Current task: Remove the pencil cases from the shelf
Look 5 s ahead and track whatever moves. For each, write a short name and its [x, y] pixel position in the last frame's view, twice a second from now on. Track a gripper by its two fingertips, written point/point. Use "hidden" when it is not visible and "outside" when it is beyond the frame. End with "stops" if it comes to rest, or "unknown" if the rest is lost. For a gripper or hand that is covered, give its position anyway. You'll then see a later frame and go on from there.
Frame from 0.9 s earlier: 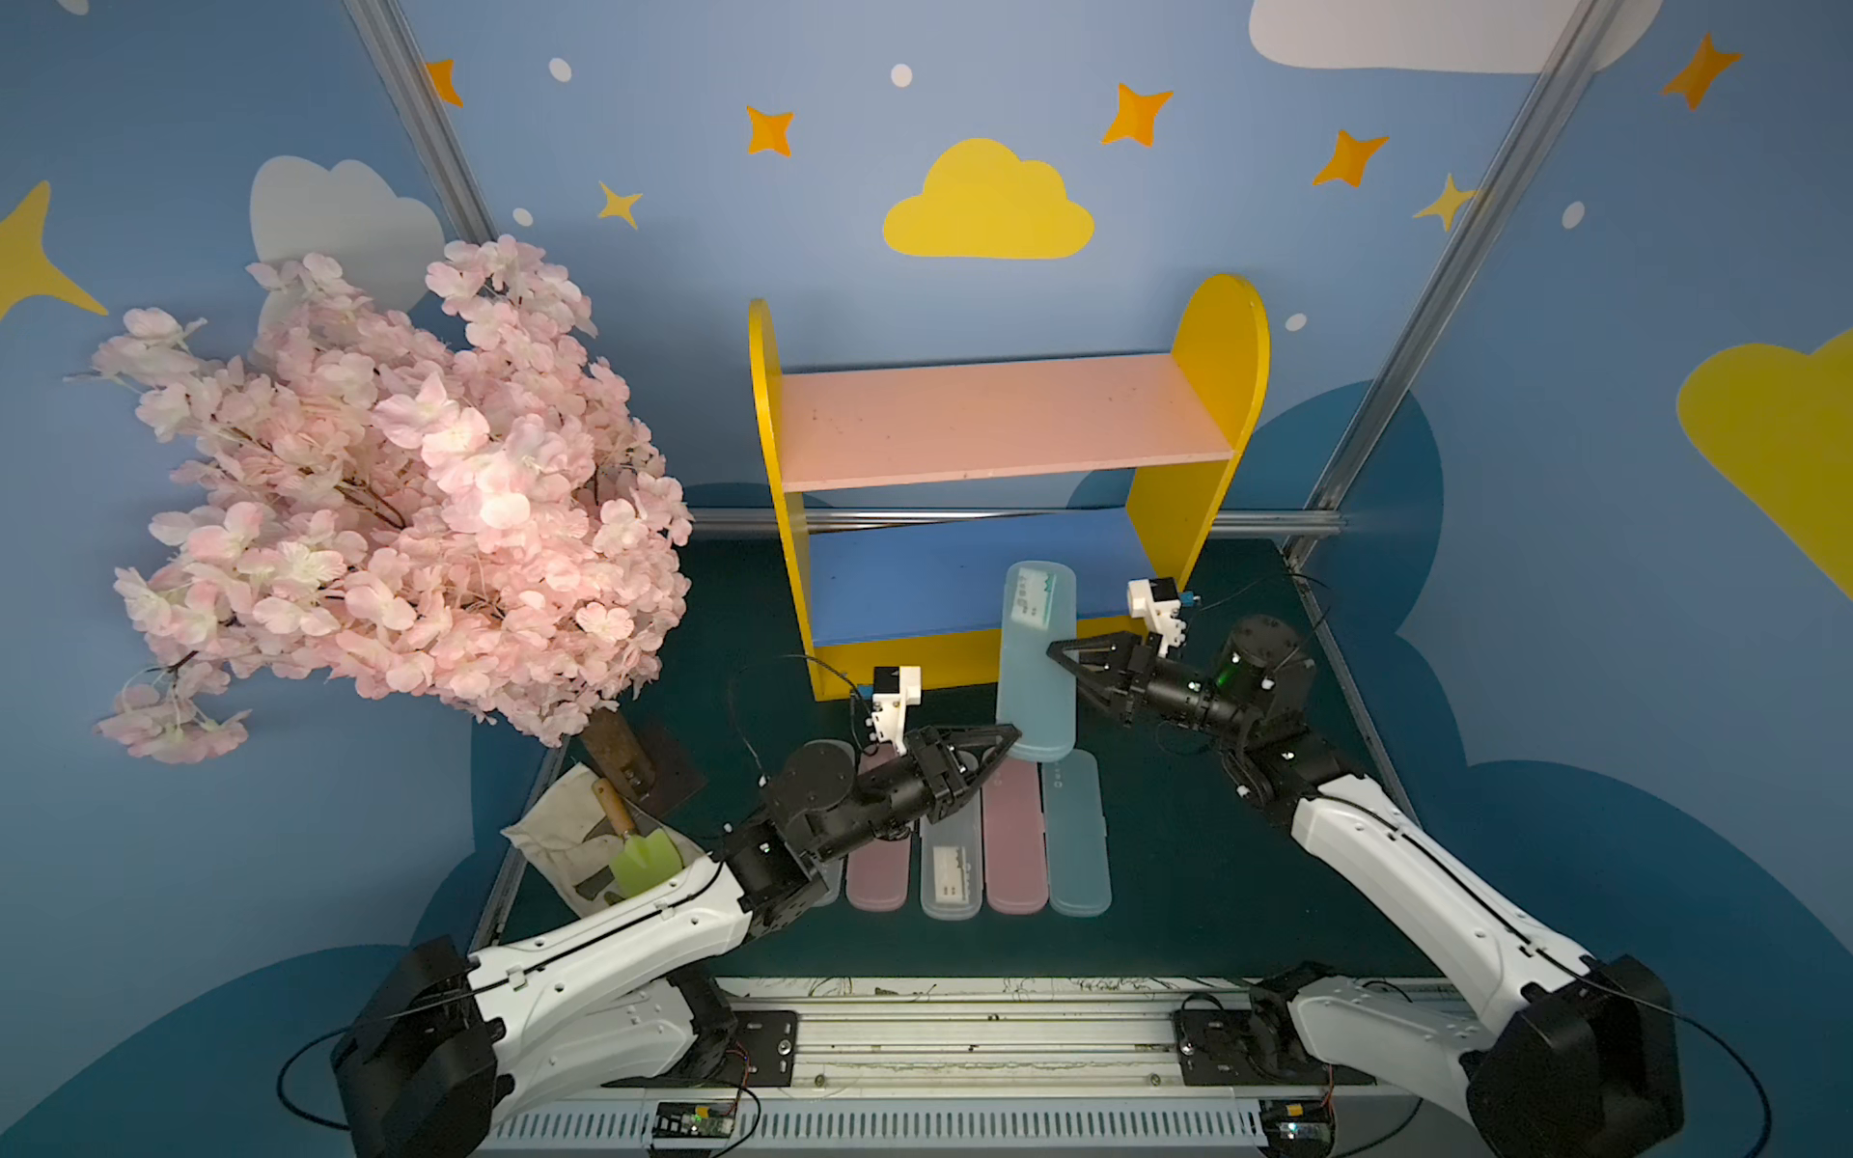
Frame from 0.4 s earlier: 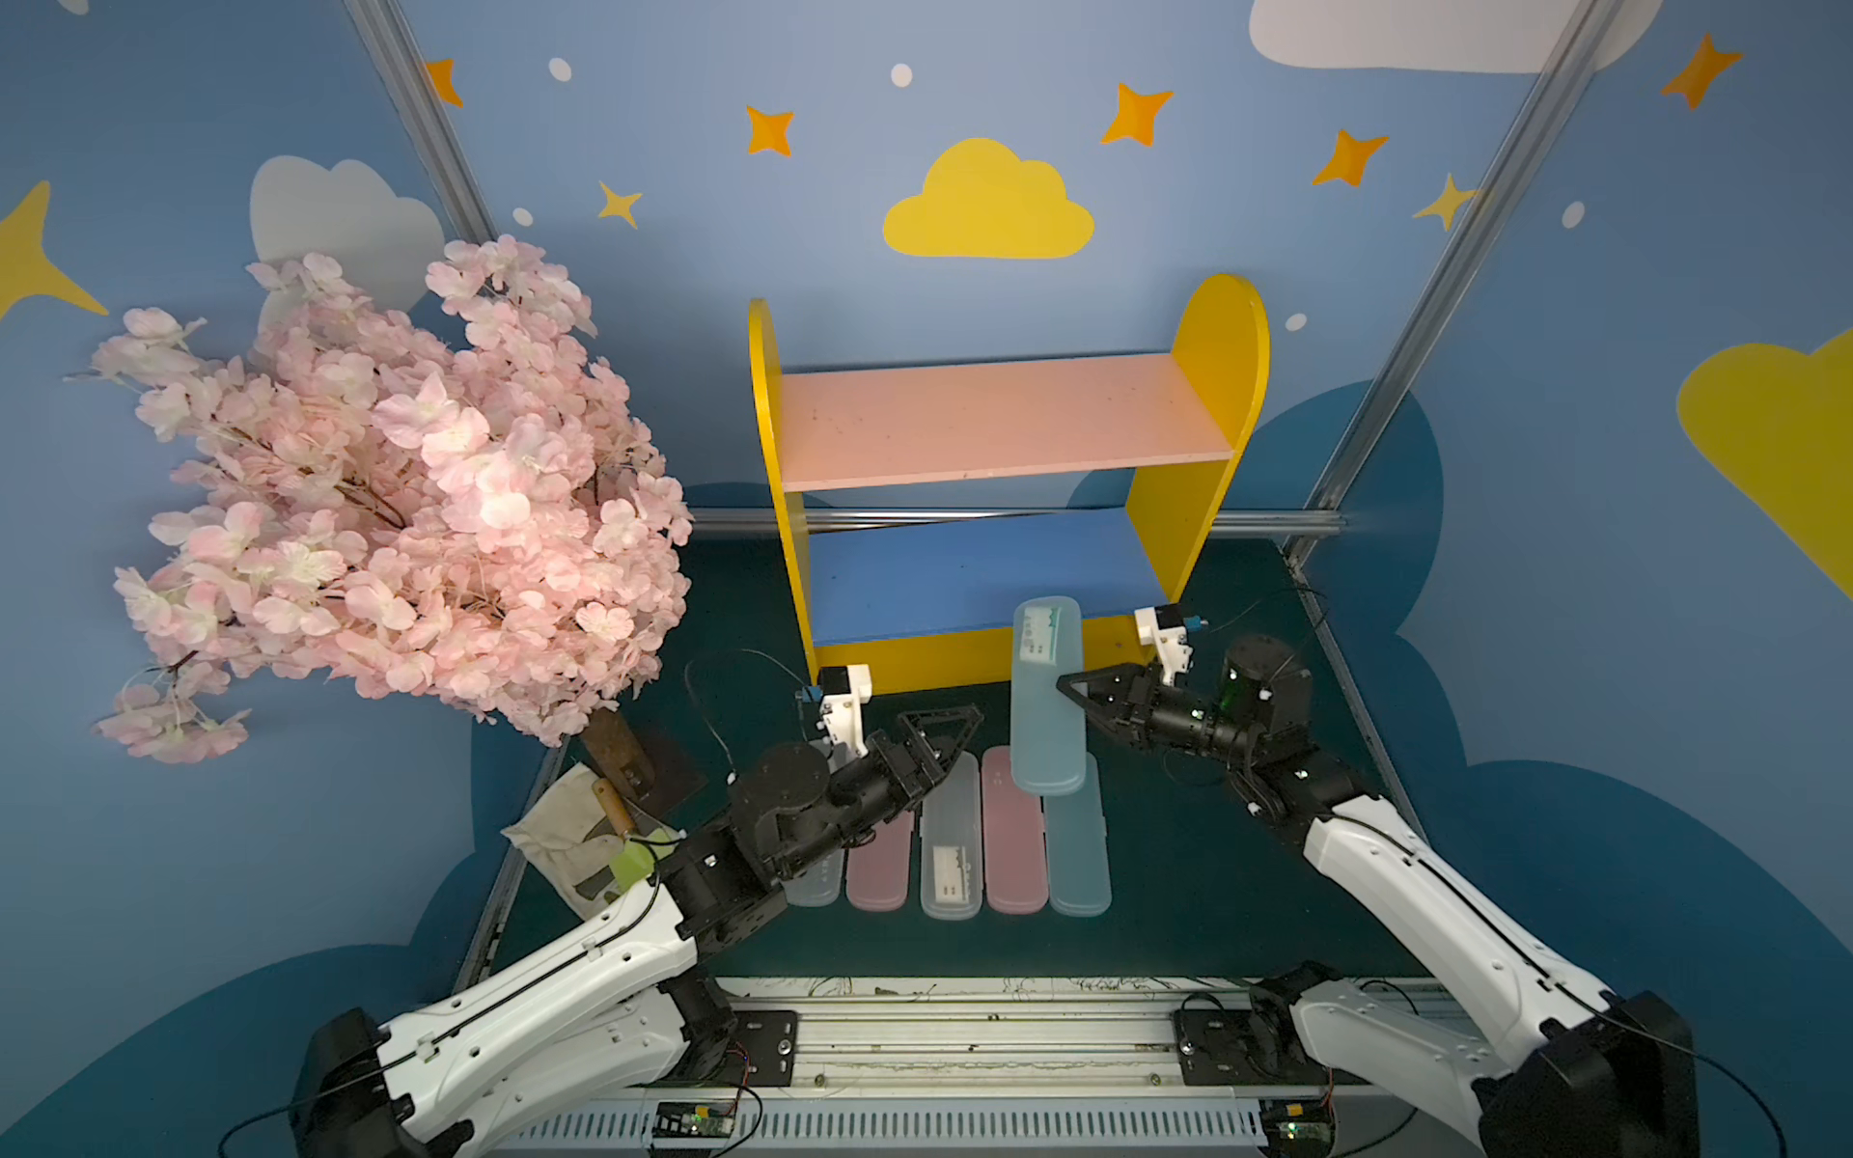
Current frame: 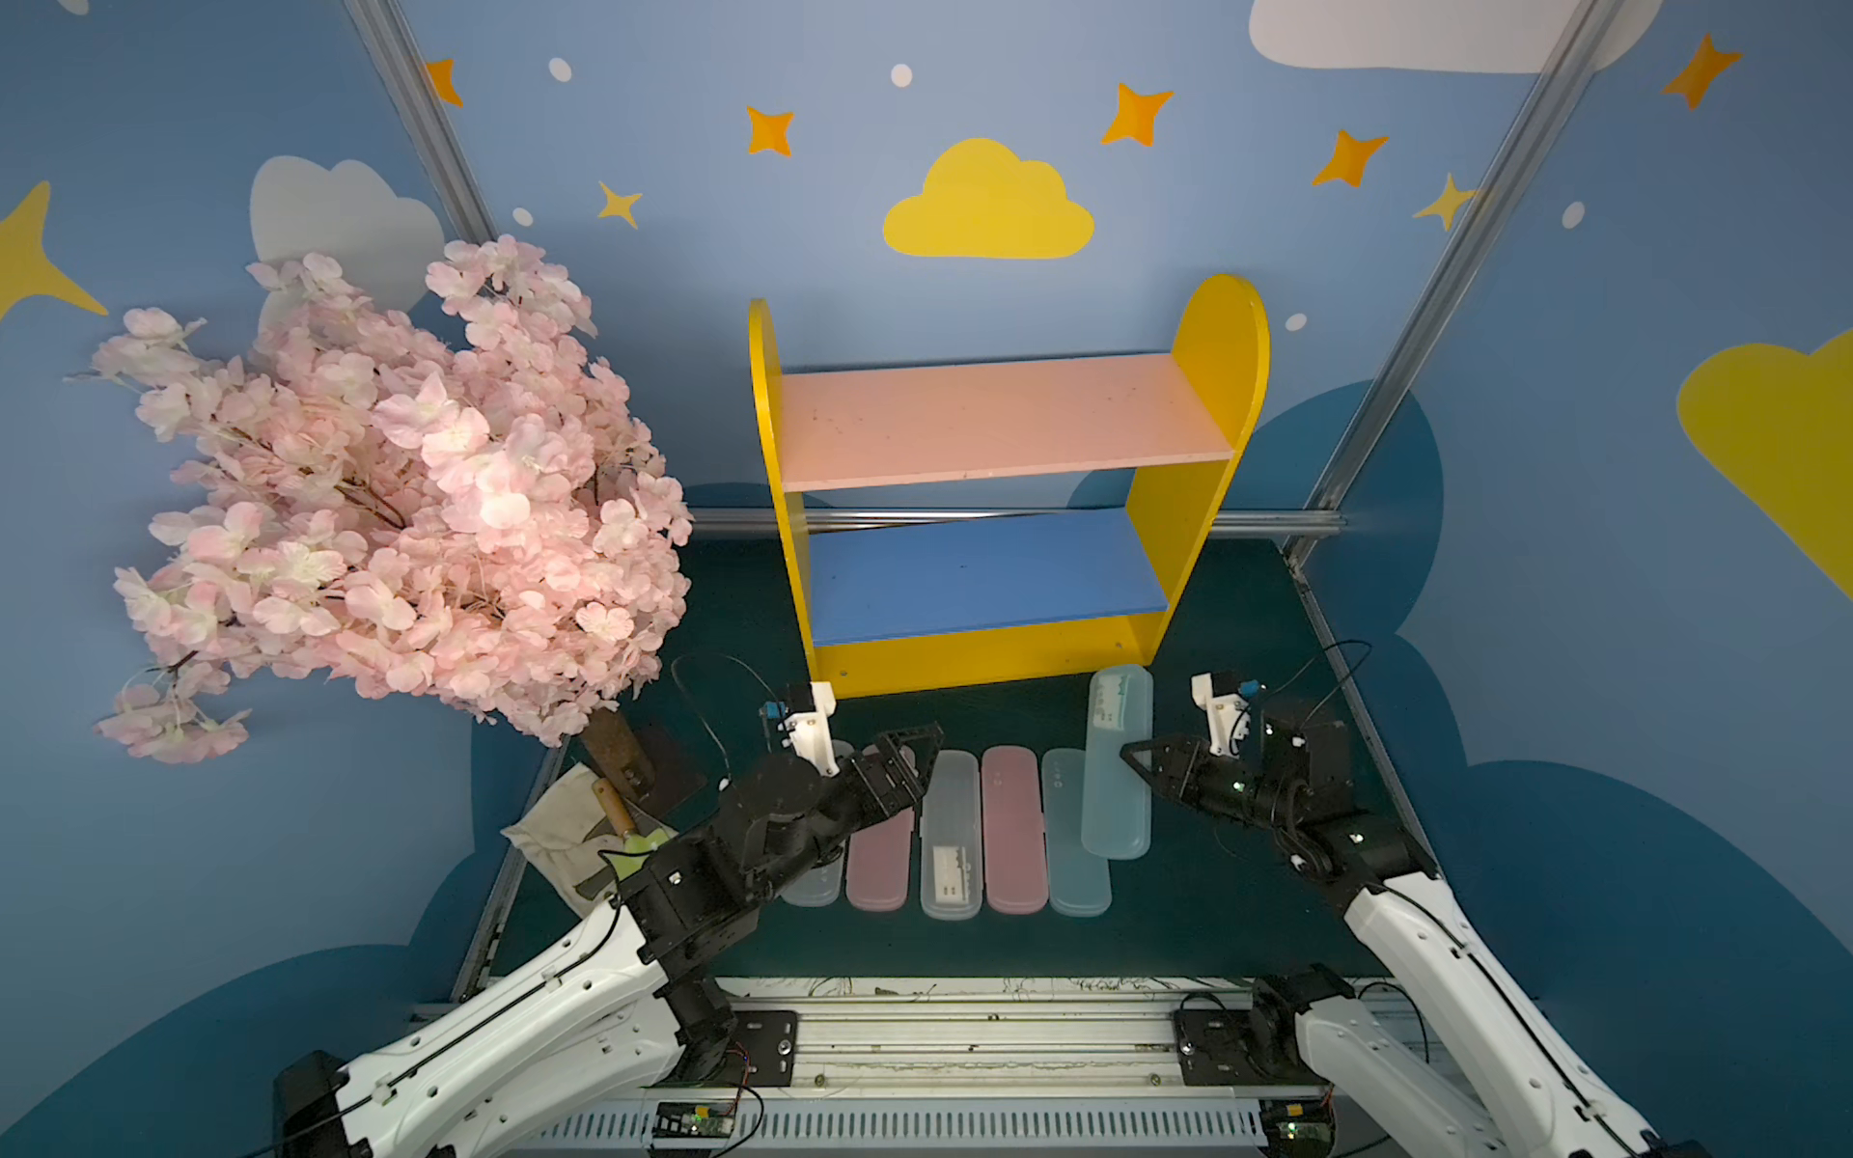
light blue pencil case: [1118, 761] [1144, 811] [1144, 825] stops
robot's left gripper: [890, 754]/[939, 730] [867, 756]/[920, 731] [858, 759]/[909, 732] [856, 761]/[906, 732] [854, 760]/[903, 730] [852, 759]/[901, 728] [839, 763]/[894, 736] [810, 766]/[874, 746] [754, 730]/[831, 719] [685, 719]/[760, 704] [715, 716]/[783, 714]
robot's right gripper: [1122, 747]/[1130, 751] [1143, 795]/[1153, 798] [1141, 811]/[1152, 814] [1134, 813]/[1145, 816] [1127, 802]/[1141, 807] [1125, 803]/[1157, 816] [1127, 800]/[1163, 816] [1130, 796]/[1173, 814] [1151, 760]/[1211, 775] [1182, 733]/[1251, 740] [1183, 720]/[1253, 727]

